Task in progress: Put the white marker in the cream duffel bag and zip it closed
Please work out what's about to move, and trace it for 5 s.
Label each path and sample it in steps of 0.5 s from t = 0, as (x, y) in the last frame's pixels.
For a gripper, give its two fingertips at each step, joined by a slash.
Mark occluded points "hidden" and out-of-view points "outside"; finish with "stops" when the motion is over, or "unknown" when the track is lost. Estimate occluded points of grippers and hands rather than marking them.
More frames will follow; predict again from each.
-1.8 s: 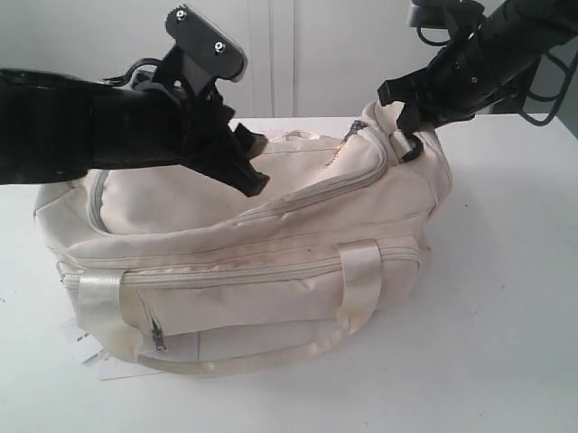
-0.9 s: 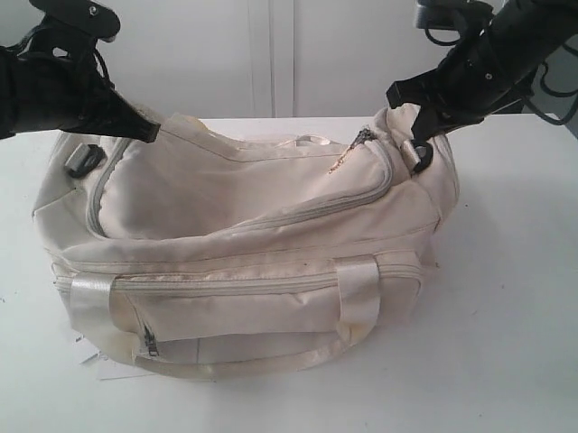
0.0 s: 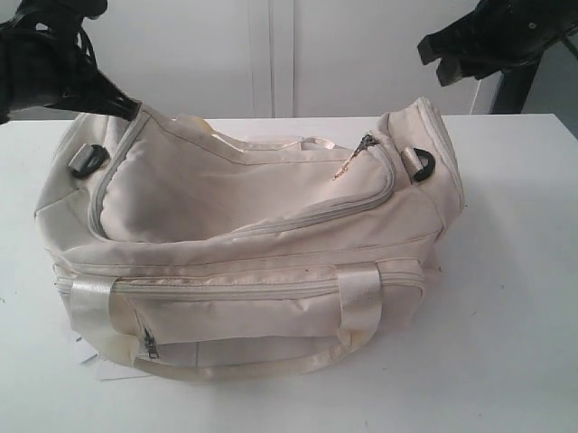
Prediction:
left gripper: (135, 114)/(135, 106) (42, 20)/(38, 11) (61, 195)/(60, 186) outside outside outside outside outside outside outside outside
right gripper: (444, 81)/(424, 58) (475, 76)/(438, 62) (479, 83)/(441, 69) (518, 80)/(475, 69) (556, 95)/(525, 83) (576, 104)/(555, 92) outside outside outside outside outside

